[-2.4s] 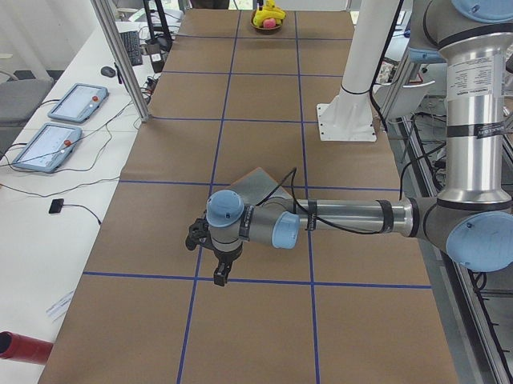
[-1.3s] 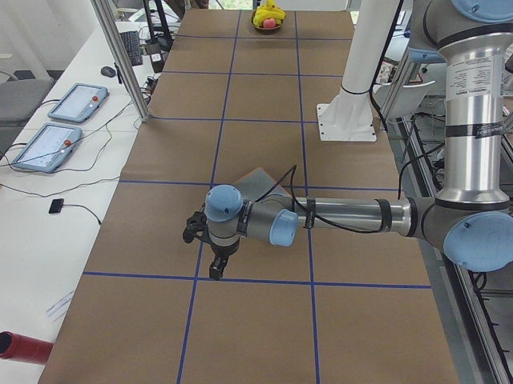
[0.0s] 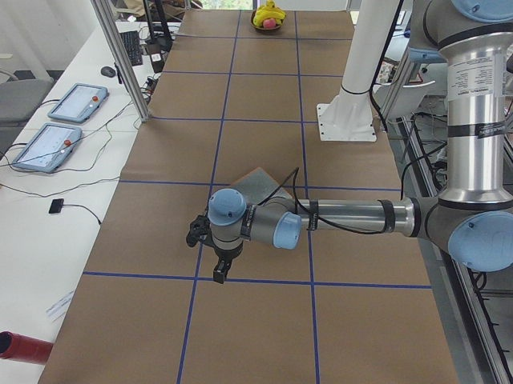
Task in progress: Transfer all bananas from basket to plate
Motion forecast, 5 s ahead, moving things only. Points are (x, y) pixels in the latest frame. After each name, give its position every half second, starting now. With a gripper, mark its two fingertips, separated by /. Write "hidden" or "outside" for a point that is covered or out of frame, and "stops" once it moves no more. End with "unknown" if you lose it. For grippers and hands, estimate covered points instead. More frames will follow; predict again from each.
yellow banana: (269, 9) (269, 9) (269, 9) (268, 8) (267, 7) hidden hidden hidden (239, 0) (231, 12) (224, 24)
robot's left gripper: (223, 278)/(235, 252) (223, 276)/(234, 250) (222, 274)/(234, 248) (221, 273)/(233, 248) (222, 274)/(234, 248) (224, 276)/(236, 250) (228, 276)/(239, 250) (228, 269)/(239, 243) (200, 237)/(216, 214) (180, 199)/(201, 180) (186, 176)/(207, 159)
robot's right gripper: outside outside (265, 4)/(275, 2) (269, 7)/(279, 5) (270, 7)/(274, 6) (269, 3)/(273, 1) outside outside outside (230, 3)/(233, 3) (225, 20)/(227, 20)

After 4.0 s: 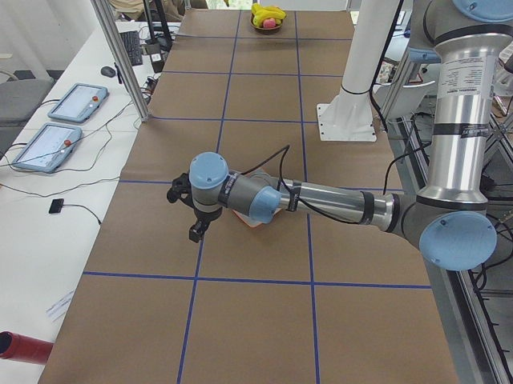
yellow banana: (239, 0) (232, 12) (224, 24) (224, 35) (231, 44) (238, 53) (243, 57) (248, 59) stops
robot's left gripper: (202, 239)/(217, 216) (180, 200)/(201, 182) (186, 177)/(207, 160) (190, 147)/(204, 127) (207, 118)/(212, 96) (220, 98)/(219, 76) (228, 78)/(219, 57) (238, 73)/(228, 53) (244, 70)/(235, 52) (244, 65)/(239, 54) (243, 65)/(239, 56)
robot's right gripper: outside (230, 2)/(233, 2) (225, 19)/(227, 19) (227, 34)/(228, 34) (232, 45)/(231, 46) (241, 56)/(239, 57) (246, 60)/(244, 61) (251, 61)/(248, 63) (252, 62)/(250, 63) (253, 62)/(251, 63) (258, 53)/(253, 58)

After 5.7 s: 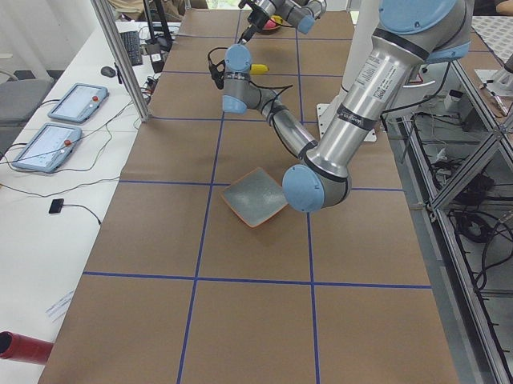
yellow banana: (248, 70) (247, 110) (247, 140) (246, 162) (245, 185) (249, 198) stops
robot's left gripper: (242, 80)/(238, 71) (246, 113)/(242, 103) (244, 149)/(242, 139) (243, 176)/(242, 166) (245, 191)/(245, 181) (247, 200)/(250, 185) (245, 191)/(251, 171) (243, 183)/(250, 162) (243, 179)/(251, 158) stops
robot's right gripper: (237, 48)/(235, 48) (224, 39)/(227, 35) (226, 27)/(227, 20) (234, 13)/(232, 5) (242, 5)/outside (249, 2)/outside outside outside (258, 7)/(258, 0) (264, 15)/(263, 10) (267, 18)/(266, 14)

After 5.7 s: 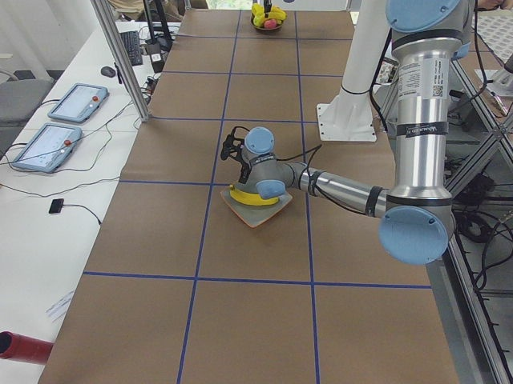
yellow banana: (265, 11) (256, 10) (248, 8) (240, 7) (232, 11) (231, 21) (232, 32) (235, 40) (239, 46) (243, 53) (246, 60)
robot's left gripper: (243, 178)/(250, 157) (243, 178)/(250, 157) (242, 174)/(249, 154) (232, 143)/(238, 122) (242, 104)/(249, 85) (251, 79)/(256, 59) (252, 67)/(258, 47) (256, 65)/(262, 43) (257, 65)/(262, 44) (257, 63)/(262, 45) (260, 59)/(262, 51)
robot's right gripper: (268, 19)/(267, 16) (264, 15)/(263, 12) (249, 4)/(249, 1) (234, 4)/(236, 2) (226, 8)/(228, 7) (218, 18)/(222, 18) (224, 28)/(227, 29) (231, 39)/(234, 41) (237, 44)/(240, 46) stops

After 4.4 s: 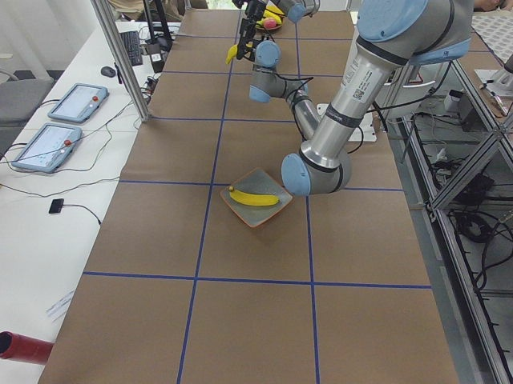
yellow banana: (243, 51) (246, 58) (248, 66) (248, 101) (246, 131) (244, 157) (245, 177) (250, 184) (256, 191) stops
robot's left gripper: (257, 64)/(262, 44) (259, 59)/(262, 49) (260, 66)/(262, 58) (260, 98)/(262, 90) (256, 139)/(259, 131) (253, 169)/(257, 162) (255, 186)/(260, 180) (254, 190)/(267, 175) (256, 174)/(270, 158) (253, 169)/(268, 153) (252, 166)/(267, 151)
robot's right gripper: (240, 47)/(243, 49) (240, 46)/(243, 49) (236, 36)/(242, 42) (227, 33)/(234, 34) (225, 30)/(231, 25) (225, 22)/(229, 14) (225, 16)/(228, 7) (229, 8)/outside (242, 4)/outside outside (272, 6)/(272, 0)

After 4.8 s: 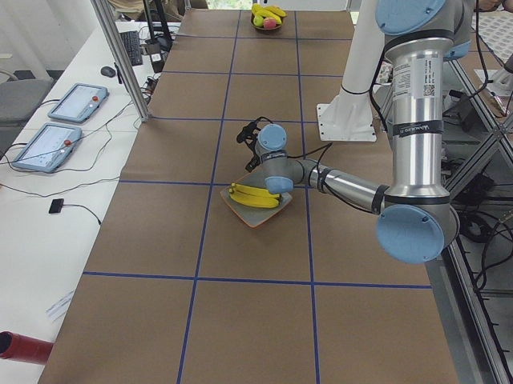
yellow banana: (274, 11) (274, 11) (274, 11) (274, 11) (274, 11) (270, 10) (266, 8) (257, 7) (243, 6) (229, 5) (220, 5)
robot's left gripper: (252, 167)/(267, 151) (251, 164)/(266, 149) (251, 164)/(266, 148) (251, 164)/(266, 148) (251, 163)/(266, 148) (251, 163)/(266, 148) (251, 164)/(266, 149) (250, 165)/(265, 149) (250, 163)/(265, 148) (241, 143)/(253, 126) (237, 110)/(245, 90)
robot's right gripper: (267, 4)/outside (280, 10)/(281, 4) (283, 13)/(285, 7) (279, 12)/(281, 7) (278, 14)/(281, 10) (278, 15)/(280, 11) (273, 13)/(274, 10) (268, 8)/(269, 5) outside outside (226, 13)/(227, 11)

